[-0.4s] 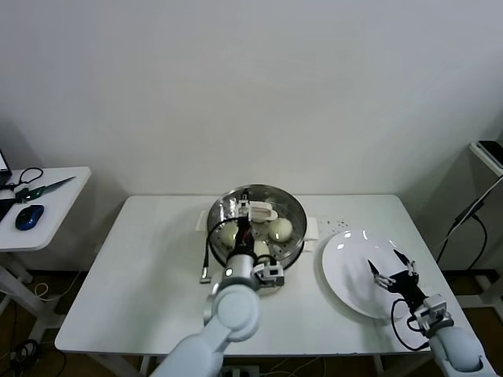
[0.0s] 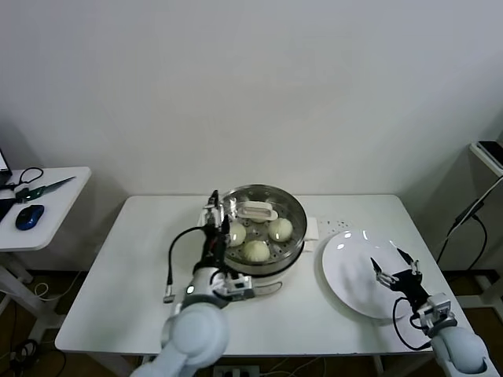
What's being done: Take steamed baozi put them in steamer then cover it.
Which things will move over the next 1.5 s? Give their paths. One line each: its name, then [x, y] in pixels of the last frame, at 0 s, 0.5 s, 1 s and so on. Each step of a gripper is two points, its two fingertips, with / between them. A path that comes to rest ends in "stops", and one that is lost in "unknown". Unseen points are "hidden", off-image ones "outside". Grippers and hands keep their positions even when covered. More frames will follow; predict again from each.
robot's left gripper: [216, 191]/[227, 215] [135, 221]/[166, 237] [98, 261]/[136, 262] [88, 273]/[127, 269]

